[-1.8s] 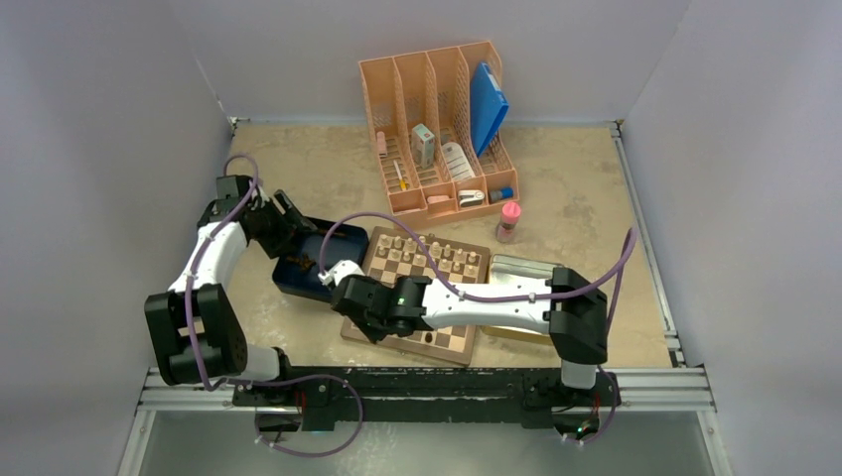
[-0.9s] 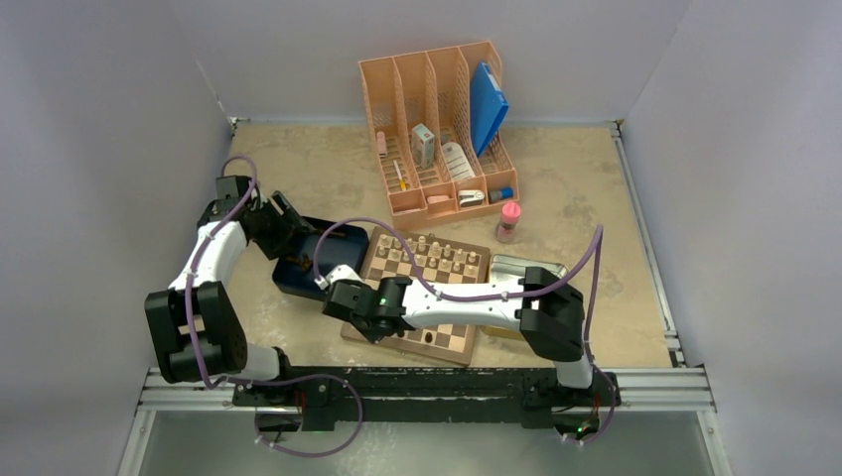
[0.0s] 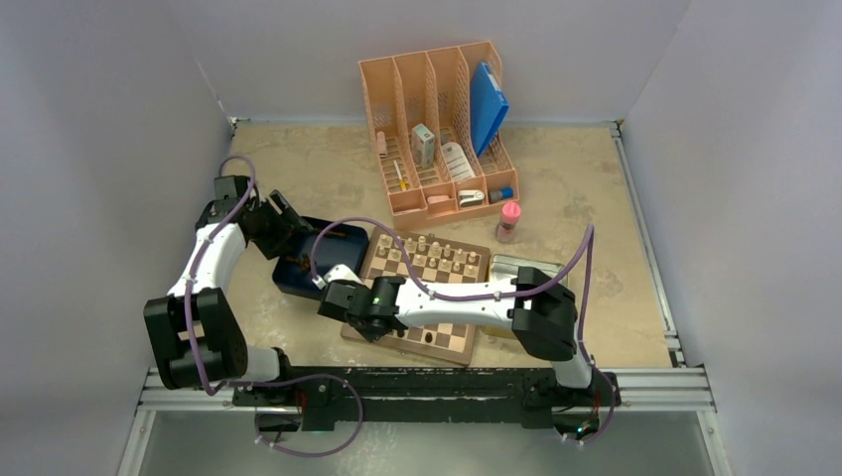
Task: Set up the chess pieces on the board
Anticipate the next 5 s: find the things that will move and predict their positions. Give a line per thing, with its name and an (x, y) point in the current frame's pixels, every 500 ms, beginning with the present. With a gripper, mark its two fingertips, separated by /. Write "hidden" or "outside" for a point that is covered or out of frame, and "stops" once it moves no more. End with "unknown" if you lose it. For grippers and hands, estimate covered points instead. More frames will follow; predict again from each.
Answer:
robot's left gripper: (293, 246)/(311, 228) (292, 246)/(310, 228) (291, 246)/(310, 228) (291, 245)/(309, 228) (289, 246)/(303, 228) (291, 243)/(298, 230) (295, 251)/(302, 238) (303, 266)/(312, 257) (301, 266)/(311, 257) (308, 265)/(319, 256) (307, 266)/(323, 254)
robot's right gripper: (374, 327)/(378, 324) (374, 328)/(377, 324) (366, 327)/(372, 321) (367, 326)/(373, 319) (361, 317)/(373, 306) (374, 297)/(388, 288) (377, 292)/(391, 284) stops

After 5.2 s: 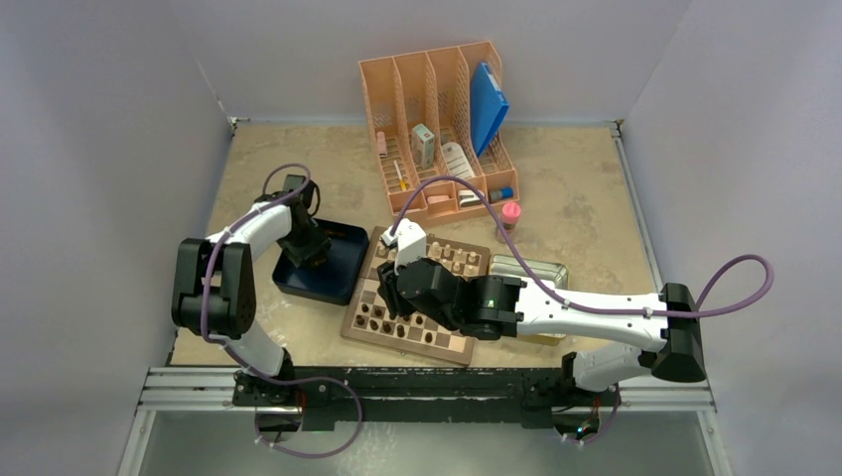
dark brown pawn: (316, 262) (316, 260) (318, 262) (320, 263) (320, 263) hidden (364, 234) (387, 238) (388, 239) hidden hidden
robot's left gripper: (309, 266)/(324, 255) (308, 258)/(318, 252) (312, 261)/(321, 257) (318, 265)/(326, 261) (320, 260)/(325, 257) (322, 251)/(327, 249) (361, 233)/(365, 231) (381, 239)/(383, 235) stops
robot's right gripper: (379, 289)/(393, 280) (379, 288)/(392, 280) (378, 288)/(391, 279) (378, 289)/(391, 280) (376, 292)/(388, 283) (377, 289)/(390, 281) (383, 273)/(400, 263) (385, 244)/(397, 238) (376, 247)/(384, 241) stops

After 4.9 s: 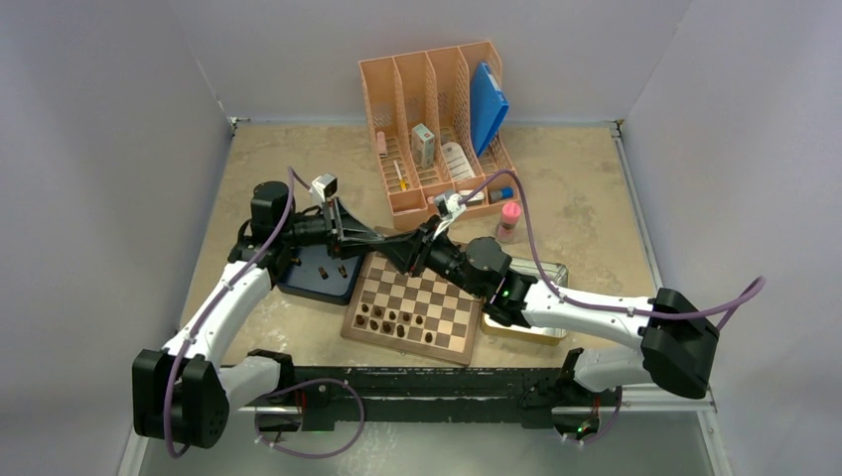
robot's left gripper: (383, 243)/(384, 239) (382, 246)/(384, 231) (375, 244)/(385, 231) (346, 233)/(368, 231) (330, 237)/(355, 238) (308, 232)/(336, 231) (301, 233)/(331, 232) (301, 234)/(330, 232) (301, 234)/(330, 232) (301, 234)/(331, 233) (291, 239)/(318, 228)
robot's right gripper: (375, 244)/(380, 240) (381, 238)/(381, 238) (411, 257)/(412, 257) (441, 281)/(441, 281) (447, 302)/(447, 302) (441, 309)/(442, 309) (433, 321)/(434, 321) (429, 322)/(430, 321) (430, 322)/(433, 320) (426, 319)/(434, 315) (420, 298)/(433, 293)

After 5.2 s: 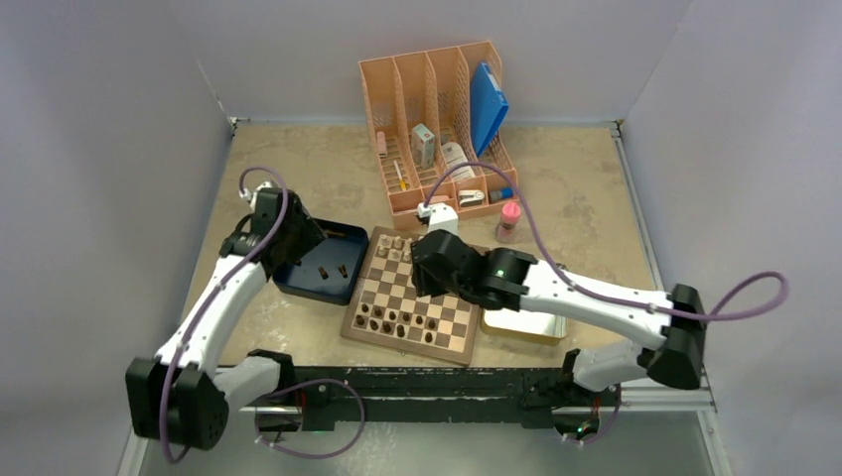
robot's left gripper: (307, 247)/(323, 235) (325, 253)/(331, 240) (325, 247)/(330, 236) (321, 242)/(325, 232) (323, 244)/(327, 233) (324, 242)/(328, 232) (326, 240)/(330, 230) (329, 238)/(333, 229) (331, 246)/(333, 240) stops
robot's right gripper: (414, 278)/(427, 274) (420, 266)/(432, 262) (423, 266)/(435, 262) (425, 265)/(437, 261) (429, 266)/(441, 262) stops

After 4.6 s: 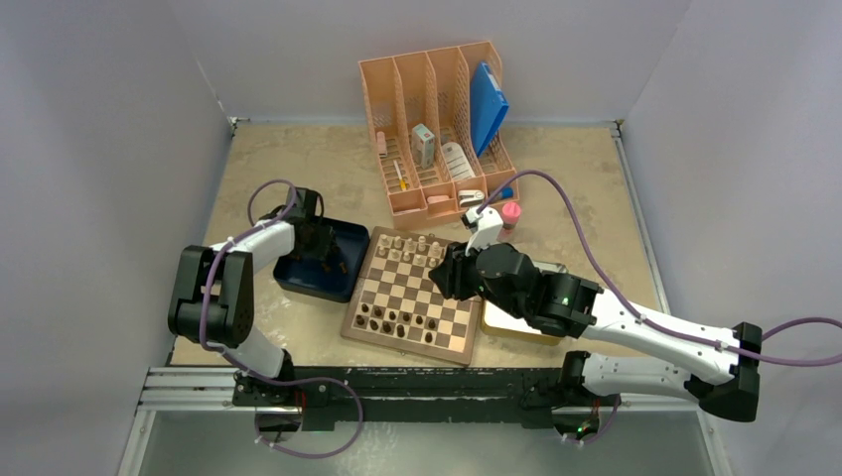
tall dark brown chess piece: (329, 235) (324, 230) (318, 213) (344, 214) (365, 230) (377, 248) (380, 254) (380, 254) (380, 254) hidden hidden
robot's left gripper: (330, 252)/(333, 244) (329, 246)/(330, 244) (327, 225)/(329, 223) (349, 231)/(351, 230) (365, 245)/(366, 245) (376, 265)/(377, 267) (377, 270)/(378, 272) (378, 271)/(378, 273) (377, 271)/(378, 273) (377, 269)/(378, 270) (363, 254)/(365, 254)
robot's right gripper: (430, 272)/(442, 267) (431, 269)/(443, 265) (426, 268)/(438, 264) (414, 255)/(429, 249) (398, 246)/(418, 237) (400, 234)/(419, 220) (381, 251)/(396, 233) (379, 253)/(388, 237) (377, 251)/(379, 246) (398, 229)/(402, 225) (415, 267)/(421, 264)

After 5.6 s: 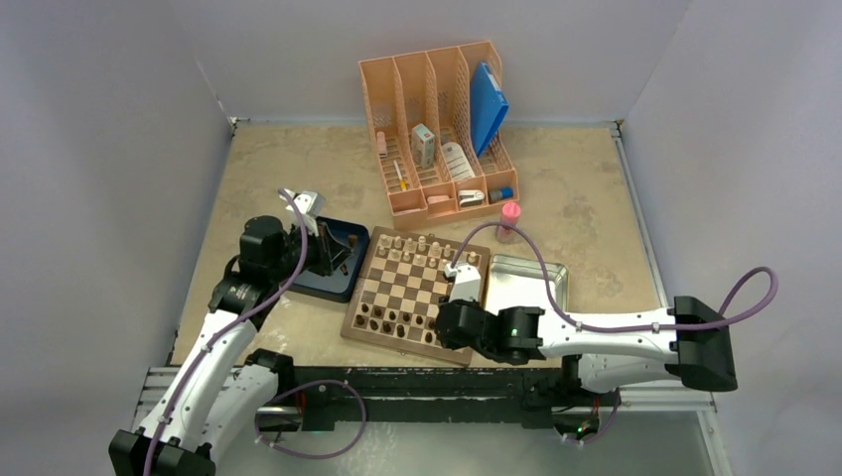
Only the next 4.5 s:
robot's right gripper: (437, 328)/(443, 326) (442, 336)/(447, 335) (443, 333)/(449, 332) (443, 332)/(448, 331) (442, 331)/(450, 330) (441, 332)/(451, 330) (441, 333)/(447, 333) (439, 335)/(446, 334) (436, 334)/(447, 332) (422, 301)/(436, 299)

